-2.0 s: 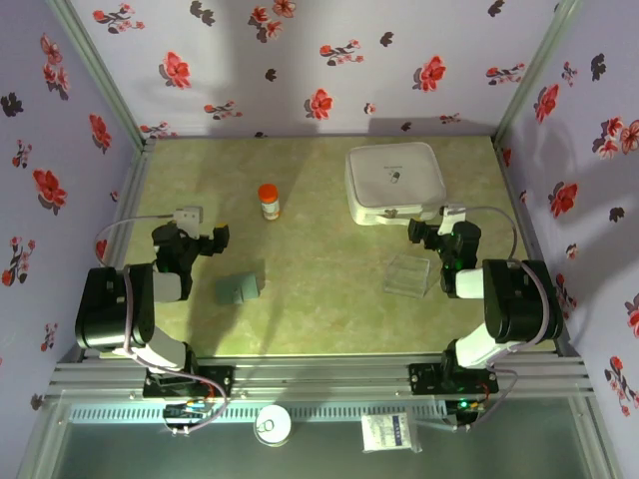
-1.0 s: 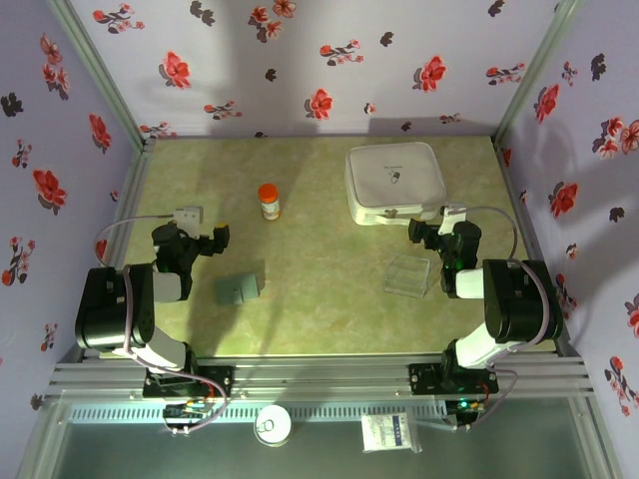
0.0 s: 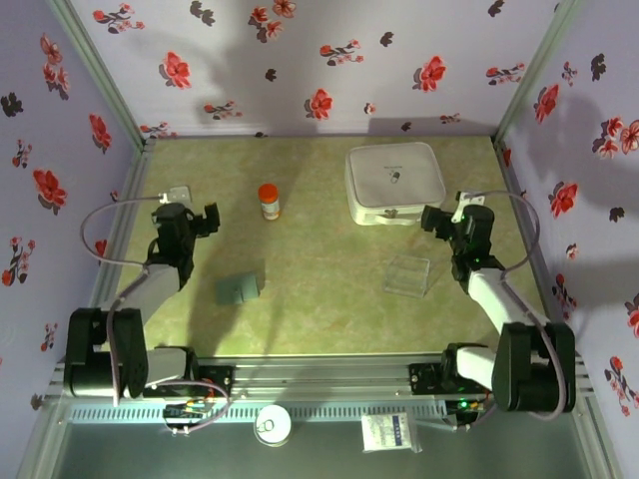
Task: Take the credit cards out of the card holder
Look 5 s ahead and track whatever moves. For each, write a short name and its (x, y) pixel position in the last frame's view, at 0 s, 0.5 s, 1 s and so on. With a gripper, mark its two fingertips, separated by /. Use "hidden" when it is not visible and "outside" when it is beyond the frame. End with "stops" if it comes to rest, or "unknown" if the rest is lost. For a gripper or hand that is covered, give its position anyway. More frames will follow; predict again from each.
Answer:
clear plastic tray: (406, 275) (406, 275) (406, 275) (402, 271) (397, 267) (385, 259) (344, 239) (315, 225) (323, 229) stops
robot's left gripper: (171, 211)/(207, 205) (179, 220)/(214, 209) (183, 224)/(219, 216) (178, 226)/(214, 218) (178, 227)/(214, 218) (178, 228)/(214, 219) (180, 228)/(215, 220) (182, 229)/(217, 221) (182, 230)/(217, 222) (182, 230)/(217, 222) (194, 238)/(227, 228)
robot's right gripper: (432, 208)/(465, 215) (431, 246)/(448, 254) (424, 266)/(433, 270) (425, 276)/(432, 280) (422, 275)/(425, 277) (405, 269)/(406, 269) (344, 233)/(345, 233) (329, 225)/(333, 225) (342, 231)/(346, 230) (343, 232)/(359, 231) (358, 215)/(380, 218)

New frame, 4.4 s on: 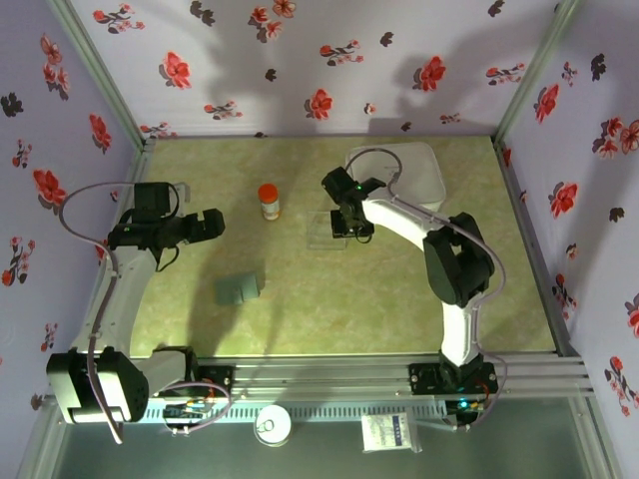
green card holder: (237, 288) (237, 288) (238, 288) (241, 289) (252, 296) (255, 298) (254, 298) (255, 297) (275, 287) (300, 280) (310, 279)
robot's left gripper: (182, 230)/(217, 222) (189, 233)/(223, 224) (218, 263)/(248, 251) (226, 280)/(257, 271) (233, 303)/(267, 296) (240, 294)/(274, 292) (236, 297)/(270, 300) (241, 297)/(267, 301) (261, 289)/(284, 289) (290, 281)/(318, 278) (290, 279)/(307, 275)
robot's right gripper: (342, 233)/(357, 232) (357, 218)/(378, 221) (360, 200)/(381, 204) (341, 224)/(362, 225) (344, 227)/(365, 229) (345, 232)/(367, 234) (345, 234)/(366, 235) (344, 234)/(366, 236) (347, 235)/(368, 237) (346, 237)/(367, 238) (335, 246)/(352, 248)

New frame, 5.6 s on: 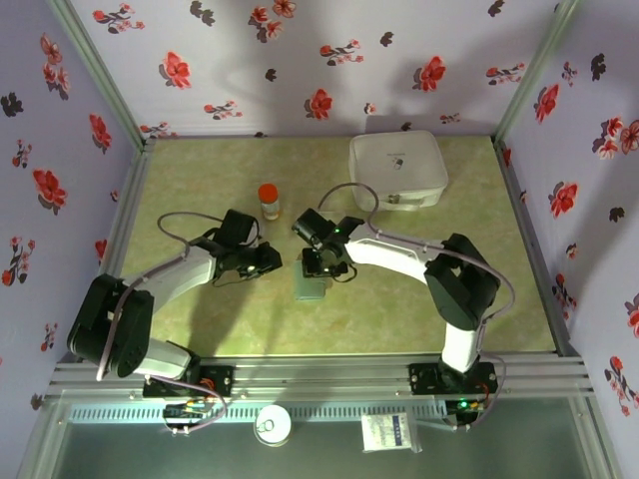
robot's left gripper: (276, 266)/(280, 265) (276, 265)/(276, 265) (279, 267)/(279, 267) (281, 266)/(281, 266) (288, 272)/(288, 272) (302, 280)/(302, 280) (304, 281)/(304, 281) (306, 280)/(306, 280) (300, 280)/(302, 279) stops
robot's right gripper: (311, 272)/(324, 271) (307, 275)/(318, 274) (308, 278)/(320, 277) (309, 280)/(322, 278) (309, 279)/(319, 278) (313, 278)/(315, 278) (317, 276)/(317, 276) (341, 275)/(341, 275) (338, 273)/(344, 273) (326, 279)/(334, 279) (326, 278)/(327, 278)

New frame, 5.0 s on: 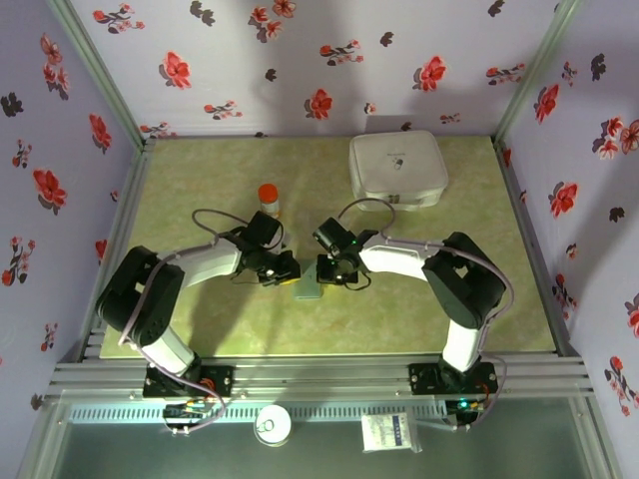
green card holder: (309, 278) (323, 275) (312, 274) (290, 278) (292, 277) (296, 277) (300, 276) (304, 276) (309, 276) (313, 276) (316, 276)
blue credit card: hidden hidden hidden hidden (291, 277) (294, 277) (295, 277) (296, 277) (299, 277) (303, 277) (305, 276)
robot's left gripper: (296, 278)/(299, 277) (286, 260)/(290, 259) (279, 258)/(282, 256) (279, 259)/(282, 258) (281, 269)/(282, 269) (281, 277)/(281, 277) (281, 276)/(281, 276) (279, 277)/(279, 277) (279, 280)/(279, 280) (284, 279)/(284, 279) (288, 278)/(288, 278)
robot's right gripper: (326, 278)/(327, 278) (340, 271)/(341, 271) (321, 265)/(323, 265) (309, 264)/(310, 264) (308, 262)/(309, 261) (322, 265)/(324, 265) (332, 269)/(334, 269) (336, 270)/(338, 270) (337, 269)/(339, 269) (347, 276)/(349, 276) (351, 273)/(354, 273)

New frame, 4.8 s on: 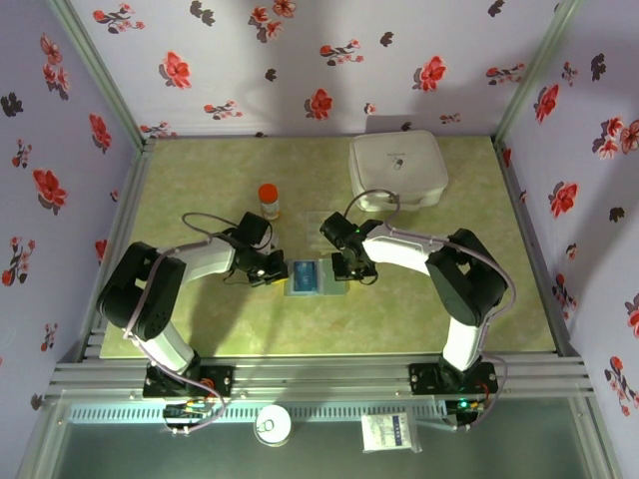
robot's left gripper: (287, 278)/(287, 278) (288, 278)/(288, 278) (289, 278)/(289, 278) (288, 278)/(288, 278) (288, 269)/(290, 268) (290, 277)/(300, 274) stops
robot's right gripper: (349, 275)/(351, 275) (351, 273)/(361, 273) (359, 275)/(372, 274) (358, 274)/(373, 274) (336, 259)/(352, 259) (318, 262)/(332, 264) (315, 264)/(329, 266) (311, 270)/(320, 272) (311, 273)/(317, 274) stops

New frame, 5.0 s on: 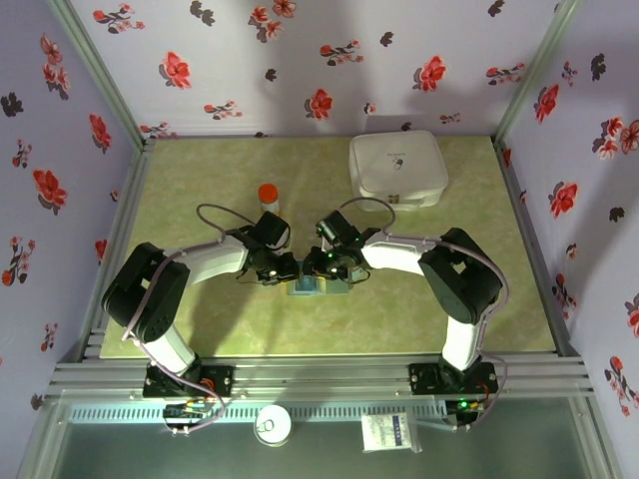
robot's right gripper: (307, 273)/(315, 274) (313, 274)/(322, 275) (312, 269)/(321, 271) (309, 270)/(318, 272) (310, 272)/(319, 274) (314, 271)/(324, 273) (311, 269)/(321, 271) (310, 273)/(319, 275) (314, 271)/(323, 273) stops

